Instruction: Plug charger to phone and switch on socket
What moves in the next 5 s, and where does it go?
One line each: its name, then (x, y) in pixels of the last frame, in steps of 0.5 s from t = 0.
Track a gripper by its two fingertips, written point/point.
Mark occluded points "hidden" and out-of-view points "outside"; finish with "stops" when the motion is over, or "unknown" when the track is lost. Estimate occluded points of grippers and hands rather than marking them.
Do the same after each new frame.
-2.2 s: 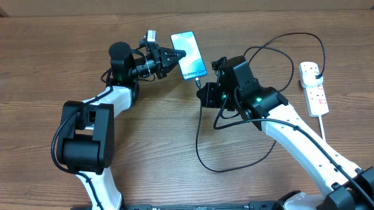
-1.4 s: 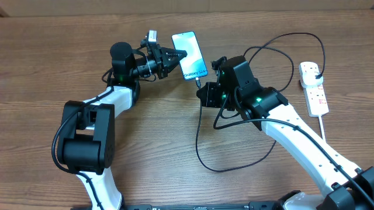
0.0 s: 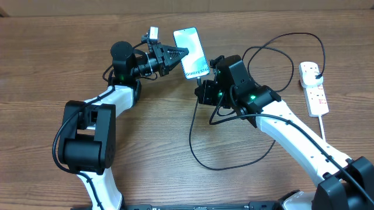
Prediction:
Galaxy smartphone: (192, 53) (193, 55) (193, 55) (194, 56) (195, 58) (196, 59) (191, 75) (185, 88) (180, 94) stops
black charger cable plug: (199, 81) (200, 84) (200, 85) (200, 86) (200, 88) (200, 90) (196, 103) (190, 113) (186, 117) stops
robot's left gripper: (188, 52)/(188, 52) (190, 54)/(190, 54) (190, 55)/(190, 54) (190, 55)/(190, 55) (191, 56)/(191, 56) (193, 58)/(193, 58) (191, 68)/(192, 68) (181, 88)/(181, 88) (172, 96)/(177, 92) (166, 96)/(182, 85) (152, 84)/(170, 76)
robot's right gripper: (198, 91)/(198, 91) (200, 94)/(200, 94) (199, 94)/(199, 94) (199, 94)/(199, 94) (199, 94)/(199, 94) (200, 99)/(209, 99) (207, 110)/(231, 108) (208, 112)/(235, 108) (208, 112)/(235, 108) (212, 111)/(240, 108) (299, 75)/(322, 94)

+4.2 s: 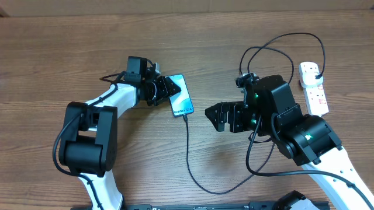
robot's left gripper: (170, 96)/(180, 90) (157, 98)/(171, 84) (155, 86)/(177, 84) (165, 94)/(189, 97) stops
robot's right gripper: (208, 112)/(236, 109) (239, 94)/(268, 99) (319, 78)/(334, 97) (343, 76)/(343, 76) (334, 85)/(334, 85) (328, 88)/(328, 88) (324, 85)/(324, 85) (323, 86)/(323, 86) (322, 86)/(322, 86) (321, 87)/(321, 87) (319, 89)/(319, 89)

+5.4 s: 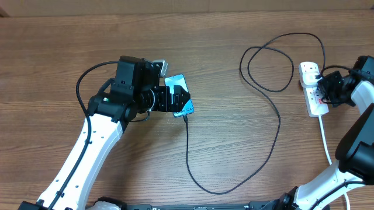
robot's left gripper: (164, 95)/(188, 96) (164, 95)/(188, 96) (163, 95)/(188, 96) (163, 95)/(188, 96) (163, 96)/(188, 98) (163, 97)/(188, 98) (163, 97)/(188, 98) (163, 97)/(188, 98) (161, 99)/(186, 100) (159, 102)/(185, 102) (159, 102)/(184, 102)
robot's right gripper: (320, 89)/(320, 89) (326, 87)/(326, 87) (325, 84)/(325, 84) (322, 87)/(322, 87) (321, 87)/(321, 87) (320, 87)/(320, 87) (318, 89)/(318, 89) (329, 94)/(329, 94) (318, 59)/(318, 59) (227, 71)/(257, 69) (227, 81)/(257, 79)

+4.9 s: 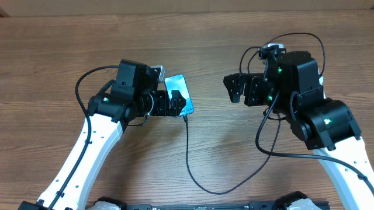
robot's left gripper: (159, 102)/(184, 102) (159, 102)/(184, 102) (159, 102)/(184, 102) (155, 102)/(182, 102) (128, 99)/(159, 100) (96, 126)/(127, 124) (96, 126)/(128, 125) (89, 119)/(121, 119) (85, 119)/(117, 116) (87, 127)/(116, 121) (87, 127)/(116, 121)

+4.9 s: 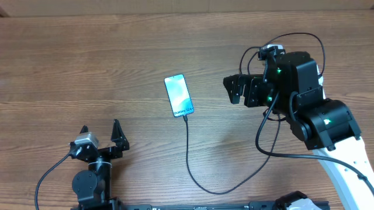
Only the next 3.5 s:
robot's right gripper: (226, 82)/(257, 80) (226, 81)/(257, 80) (231, 79)/(263, 78) (236, 97)/(265, 94) (242, 127)/(268, 121) (251, 121)/(277, 116) stops

